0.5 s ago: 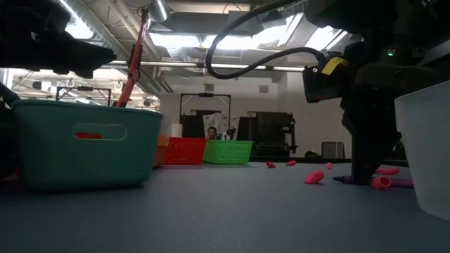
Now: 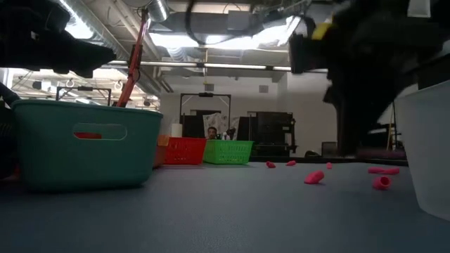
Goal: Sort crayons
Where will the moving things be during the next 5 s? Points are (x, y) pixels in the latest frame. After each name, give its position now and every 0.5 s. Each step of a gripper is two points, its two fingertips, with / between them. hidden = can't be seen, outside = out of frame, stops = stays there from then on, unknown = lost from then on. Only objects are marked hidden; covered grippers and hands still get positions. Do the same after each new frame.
robot's right gripper: (343, 150)/(342, 150) (385, 55)/(382, 58) outside outside outside outside (389, 66)/(389, 66) (345, 67)/(345, 67) (353, 74)/(353, 74) (365, 77)/(365, 77) (373, 49)/(373, 49)

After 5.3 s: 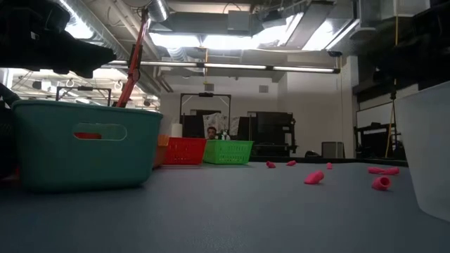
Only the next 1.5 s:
robot's right gripper: (371, 52)/(371, 52) (363, 60)/(363, 60) stops

